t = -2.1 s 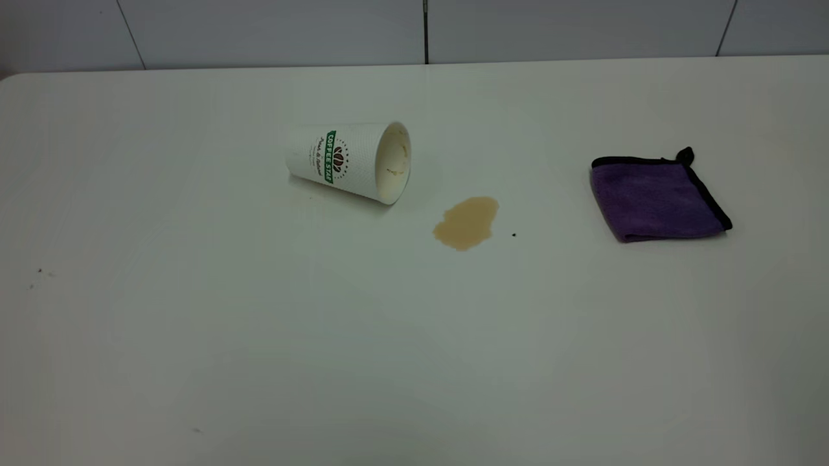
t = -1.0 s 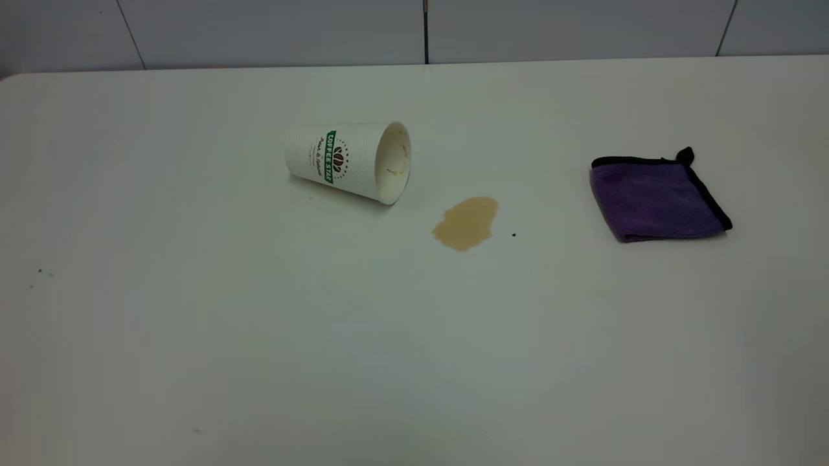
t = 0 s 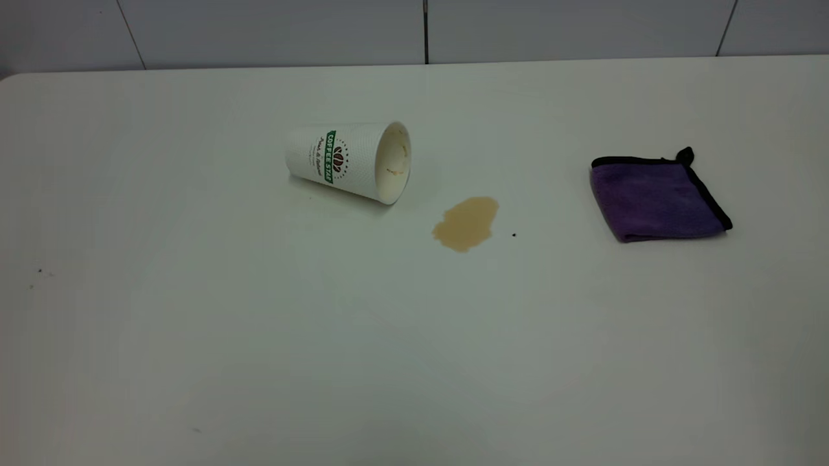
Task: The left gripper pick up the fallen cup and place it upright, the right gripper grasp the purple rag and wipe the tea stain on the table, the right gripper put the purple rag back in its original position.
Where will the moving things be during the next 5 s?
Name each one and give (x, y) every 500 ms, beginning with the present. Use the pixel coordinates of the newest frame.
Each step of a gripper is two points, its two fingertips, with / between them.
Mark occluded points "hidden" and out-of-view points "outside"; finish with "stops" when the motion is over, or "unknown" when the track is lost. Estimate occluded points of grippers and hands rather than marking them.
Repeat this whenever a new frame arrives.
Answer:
white paper cup: (351, 160) (351, 160) (351, 160) (351, 160) (351, 160) (351, 160) (351, 160) (346, 158) (341, 155) (337, 152) (343, 136)
robot's left gripper: outside outside (264, 86)/(307, 103) (419, 94)/(453, 122) (397, 108)/(430, 136) (391, 98)/(422, 126) (368, 98)/(401, 123) (376, 102)/(408, 127) (353, 115)/(384, 140) (326, 119)/(329, 122) (329, 87)/(329, 87)

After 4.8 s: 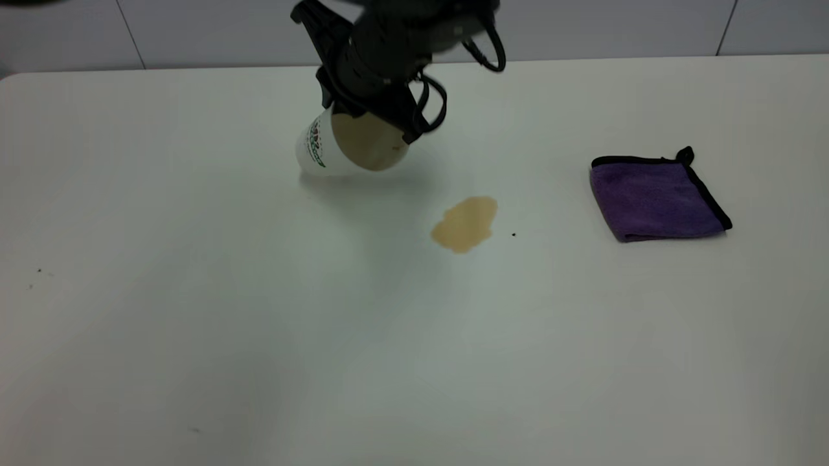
white paper cup: (351, 140) (334, 131) (312, 131) (314, 148) (315, 158) stops
robot's left gripper: (333, 102)/(333, 102) (313, 104)/(313, 104) (289, 107)/(289, 107) (288, 135)/(294, 138) (271, 95)/(303, 105) outside outside outside outside outside outside

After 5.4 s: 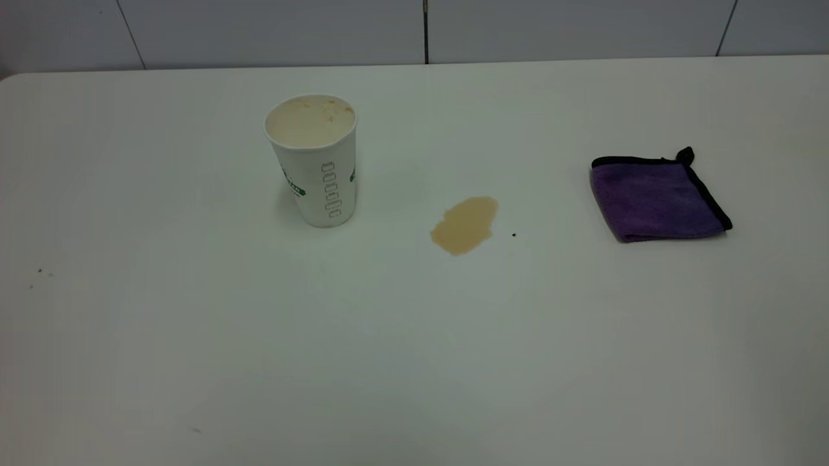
purple rag: (658, 198) (658, 198) (658, 198) (658, 198) (658, 198) (658, 198) (658, 198) (658, 199) (628, 201) (534, 206) (472, 228)
robot's right gripper: outside outside outside outside outside (701, 105)/(757, 99) (622, 141)/(669, 132) (623, 155)/(667, 145) (628, 178)/(650, 173) (514, 174)/(517, 173) (442, 192)/(445, 191)

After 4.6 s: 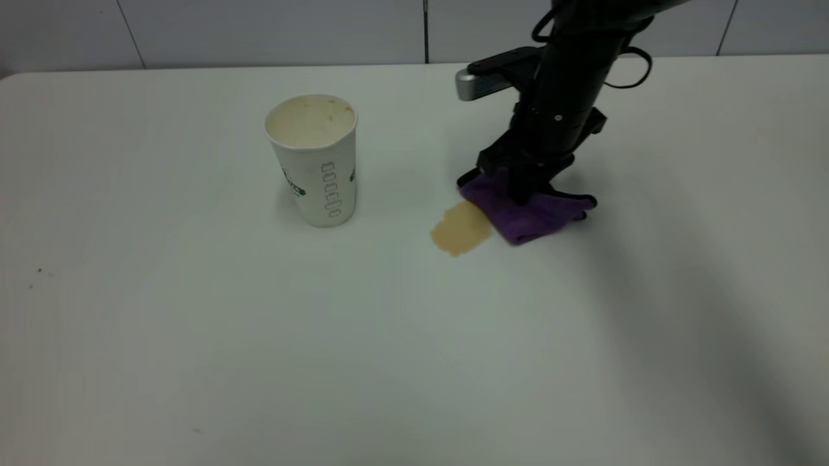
purple rag: (523, 207) (465, 231) (422, 285) (512, 230) (610, 198) (644, 200) (677, 202) stops
robot's right gripper: (499, 175)/(502, 174) (436, 201)/(439, 199) (390, 262)/(393, 260) (490, 203)/(493, 202) (616, 173)/(620, 172) (646, 178)/(657, 177) (645, 187)/(695, 170) (631, 8)/outside outside outside outside

